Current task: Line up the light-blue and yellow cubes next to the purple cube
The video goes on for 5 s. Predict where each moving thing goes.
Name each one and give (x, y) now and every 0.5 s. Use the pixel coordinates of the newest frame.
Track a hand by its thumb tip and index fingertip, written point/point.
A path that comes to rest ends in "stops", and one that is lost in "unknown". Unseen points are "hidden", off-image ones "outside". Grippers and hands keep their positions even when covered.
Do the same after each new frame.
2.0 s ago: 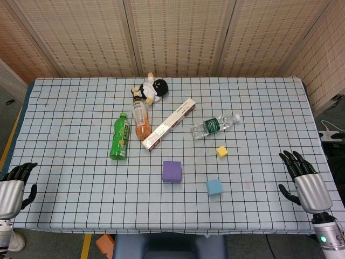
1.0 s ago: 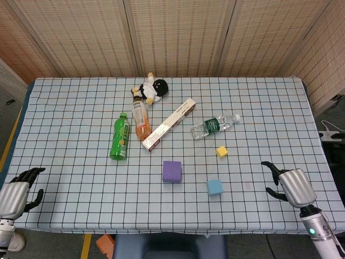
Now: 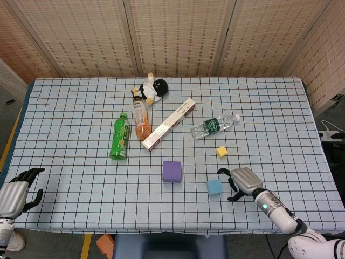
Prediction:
light-blue cube: (215, 187) (215, 187) (214, 187) (213, 186) (212, 184) (206, 180) (198, 175) (195, 175) (194, 174) stops
left robot hand: (41, 190)/(45, 169) (41, 190)/(44, 169) (40, 190)/(44, 170) (41, 191)/(45, 170) (42, 191)/(46, 171) (42, 191)/(47, 172) (43, 192)/(48, 173) (44, 193)/(49, 173) stops
right robot hand: (228, 199)/(218, 173) (224, 199)/(214, 175) (219, 197)/(211, 176) (216, 195)/(210, 176) (214, 192)/(211, 175) (208, 187)/(206, 172) (199, 182)/(198, 167) (196, 183)/(195, 168) (195, 182)/(194, 167) (193, 182)/(193, 166) (195, 182)/(193, 158)

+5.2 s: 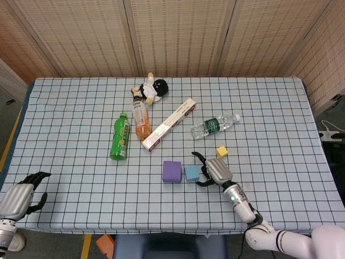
right robot hand: (197, 183)/(192, 153) (211, 175)/(205, 160) (214, 172)/(206, 169) (211, 174)/(202, 173) (209, 175)/(200, 174) (207, 175)/(198, 175) (205, 174)/(196, 174) (204, 173)/(195, 173) (203, 172)/(194, 173) (203, 172)/(193, 173) (209, 164)/(200, 162)

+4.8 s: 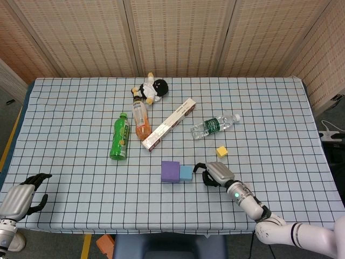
yellow cube: (222, 152) hidden (222, 152) (222, 152) (222, 152) (222, 152) (222, 152) (222, 154) (215, 163) (207, 174) (205, 175)
right robot hand: (204, 172)/(194, 172) (217, 154)/(209, 148) (224, 149)/(216, 138) (223, 160)/(220, 140) (224, 161)/(222, 146) (223, 160)/(221, 145) (223, 159)/(221, 144) (222, 160)/(222, 147) (215, 168)/(215, 156) (208, 179)/(207, 167) (206, 181)/(205, 169)

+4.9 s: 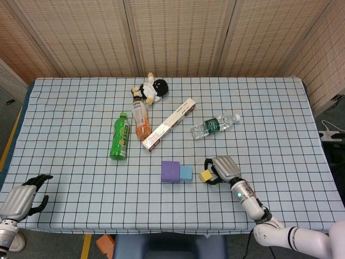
yellow cube: (205, 176) (202, 174) (199, 172) (198, 172) (197, 172) (197, 173) (197, 173) (197, 173) (197, 173) (195, 173) (194, 173)
right robot hand: (206, 181)/(206, 169) (203, 180)/(202, 167) (201, 178)/(200, 165) (199, 178)/(198, 165) (199, 178)/(196, 162) (204, 175)/(198, 158) (210, 170)/(203, 164) (211, 171)/(204, 170) (210, 172)/(202, 172) (208, 173)/(201, 173) (207, 175)/(199, 175)

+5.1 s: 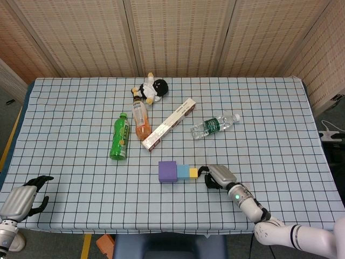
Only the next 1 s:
right robot hand: (206, 175)/(198, 176) (205, 176)/(196, 176) (218, 175)/(212, 165)

